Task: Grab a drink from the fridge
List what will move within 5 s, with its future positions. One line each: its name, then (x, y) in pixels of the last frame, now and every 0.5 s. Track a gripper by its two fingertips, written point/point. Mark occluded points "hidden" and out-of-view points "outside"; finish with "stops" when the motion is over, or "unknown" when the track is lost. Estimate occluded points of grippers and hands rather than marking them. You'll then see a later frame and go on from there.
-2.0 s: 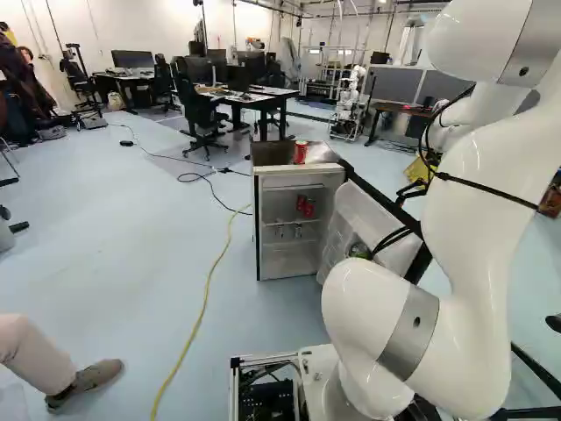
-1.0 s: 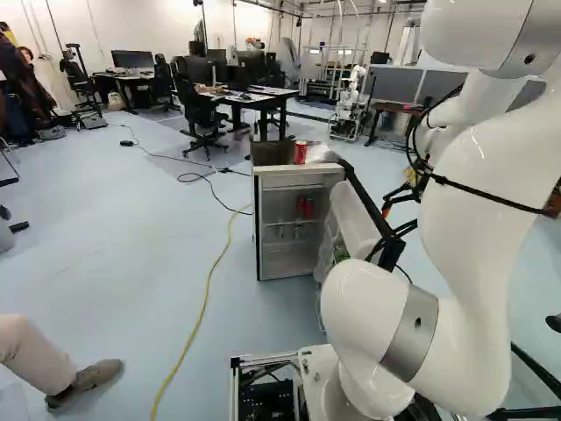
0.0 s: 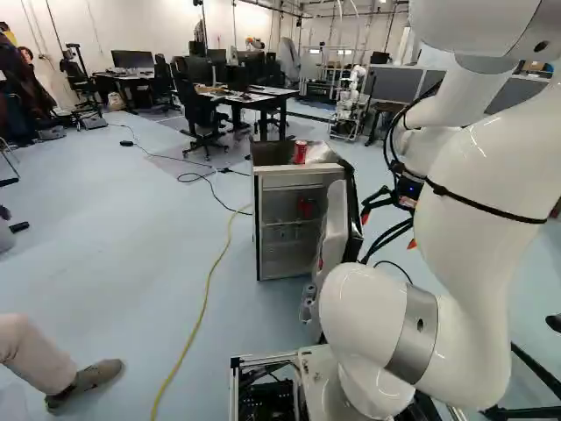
black mini fridge door: (334, 254) (326, 254) (320, 253) (314, 251) (310, 250) (307, 248) (304, 245) (302, 241) (302, 239) stops
robot's right gripper: (364, 226)/(406, 248) (354, 227)/(395, 248) (342, 228)/(383, 246) (329, 229)/(370, 244) (316, 228)/(357, 240) (304, 224)/(344, 233) (295, 216)/(333, 222) (287, 209)/(323, 214) (285, 206)/(320, 210) (286, 209)/(321, 211) (293, 209)/(326, 210)

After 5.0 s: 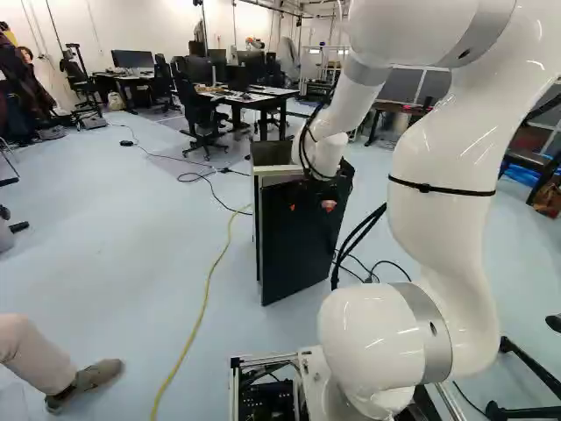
robot's right gripper: (293, 209)/(326, 210) (297, 207)/(329, 208) (297, 206)/(328, 207) (296, 205)/(328, 205) (296, 203)/(327, 203) (295, 201)/(326, 202) stops

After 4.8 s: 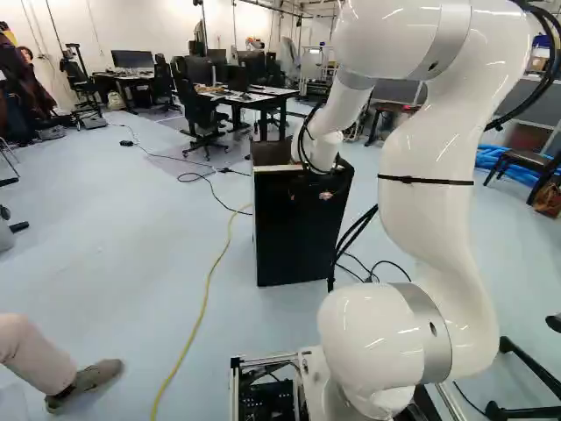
robot's right gripper: (293, 199)/(323, 199) (292, 197)/(323, 197) (289, 189)/(320, 188) (286, 180)/(318, 178) (281, 169)/(314, 166) (278, 164)/(311, 161) (278, 161)/(309, 159) (284, 159)/(314, 159) (287, 151)/(315, 152) (286, 149)/(314, 150) (293, 148)/(304, 148)

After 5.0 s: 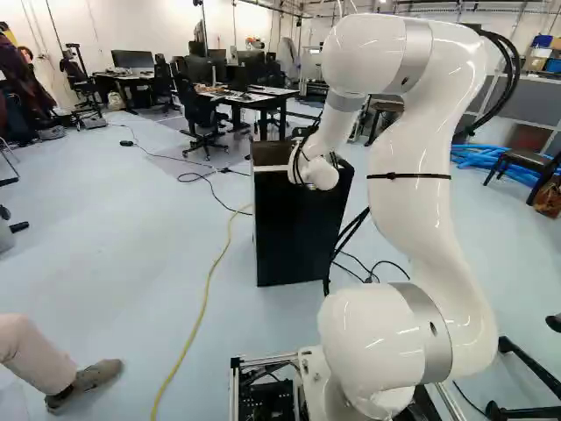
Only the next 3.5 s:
red soda can: (300, 153) (301, 147) (302, 143) (302, 142) (303, 145) (305, 152) (307, 166) (309, 180)
robot's right gripper: (293, 148)/(304, 148) (294, 142)/(305, 142) (295, 136)/(306, 136) (295, 136)/(306, 137) (295, 139)/(306, 139) (296, 145)/(308, 145) (297, 158)/(310, 158) (299, 173)/(313, 173)

